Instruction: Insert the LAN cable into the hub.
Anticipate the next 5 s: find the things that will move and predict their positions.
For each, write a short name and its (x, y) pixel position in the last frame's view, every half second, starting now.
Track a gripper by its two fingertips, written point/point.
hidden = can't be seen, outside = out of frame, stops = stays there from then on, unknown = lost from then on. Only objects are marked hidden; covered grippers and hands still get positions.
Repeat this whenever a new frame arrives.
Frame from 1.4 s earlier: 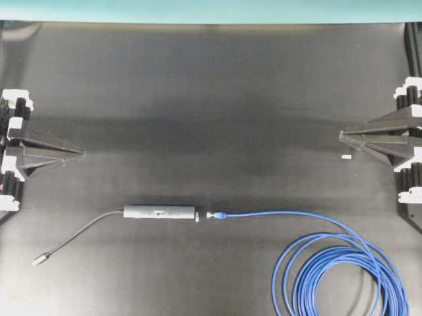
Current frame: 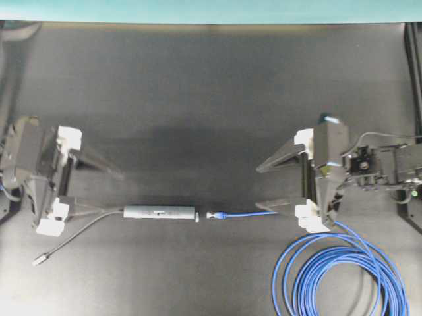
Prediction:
silver USB hub: (160, 212) (160, 212) (160, 212) (159, 211) (158, 205) (156, 200) (157, 198) (160, 198) (162, 198) (165, 199) (168, 201)
robot's left gripper: (131, 170)/(125, 205) (147, 186)/(142, 216) (166, 194)/(162, 222) (168, 197)/(165, 225) (168, 206)/(166, 221) (170, 191)/(169, 206) (165, 189)/(164, 204) (167, 190)/(166, 205) (175, 189)/(174, 205) (180, 189)/(179, 205) (184, 193)/(183, 209)
robot's right gripper: (256, 208)/(255, 166) (252, 209)/(253, 167) (252, 209)/(253, 168) (252, 211)/(253, 170) (254, 222)/(253, 179) (240, 224)/(240, 183) (224, 231)/(224, 193) (220, 224)/(220, 207) (228, 218)/(228, 207) (221, 207)/(222, 196) (216, 207)/(216, 196)

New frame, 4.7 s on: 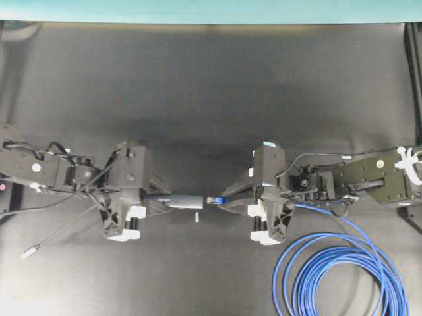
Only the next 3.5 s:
silver USB hub: (166, 200) (169, 201) (169, 201) (173, 203) (173, 204) (173, 205) (172, 207) (163, 212)
robot's left gripper: (181, 192)/(180, 208) (185, 193)/(183, 209) (185, 192)/(184, 208) (190, 193)/(189, 209) (194, 194)/(193, 210) (194, 195)/(192, 211) (189, 200)/(187, 216) (178, 193)/(177, 225)
robot's right gripper: (218, 206)/(219, 195) (217, 207)/(217, 196) (215, 208)/(215, 197) (214, 210)/(214, 199) (211, 211)/(211, 200) (210, 211)/(210, 200) (211, 211)/(211, 200) (219, 223)/(221, 183)

